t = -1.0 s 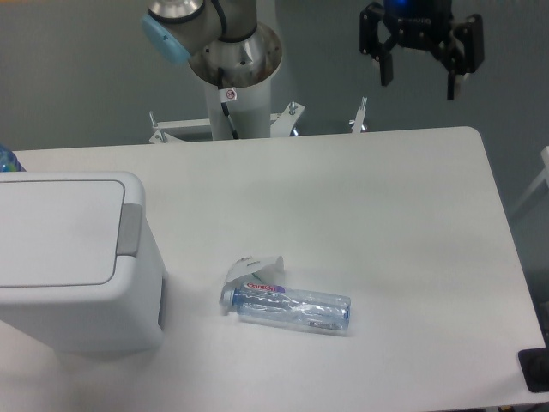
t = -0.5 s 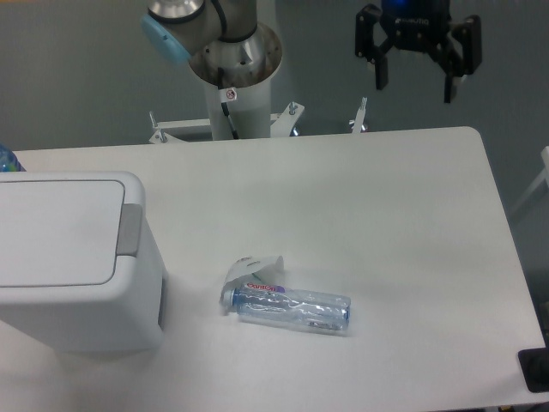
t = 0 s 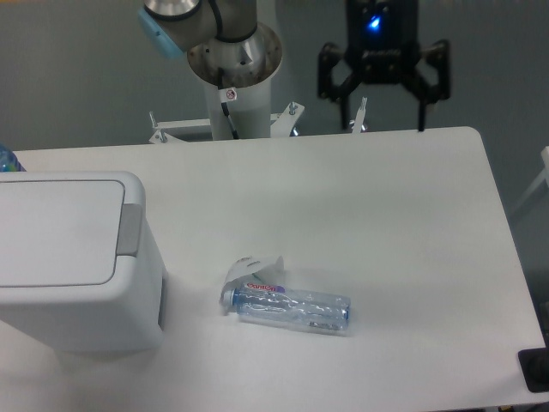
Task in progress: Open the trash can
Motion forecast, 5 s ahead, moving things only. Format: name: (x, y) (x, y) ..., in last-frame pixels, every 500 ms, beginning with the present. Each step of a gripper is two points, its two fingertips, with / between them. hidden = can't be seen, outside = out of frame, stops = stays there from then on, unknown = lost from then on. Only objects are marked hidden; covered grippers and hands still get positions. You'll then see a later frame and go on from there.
gripper: (420, 127)/(349, 125) (348, 181)/(277, 184) (265, 214)/(195, 213) (220, 219)/(151, 215) (204, 230)/(137, 223) (200, 233)/(134, 226) (200, 234)/(134, 227) (197, 238)/(132, 230) stops

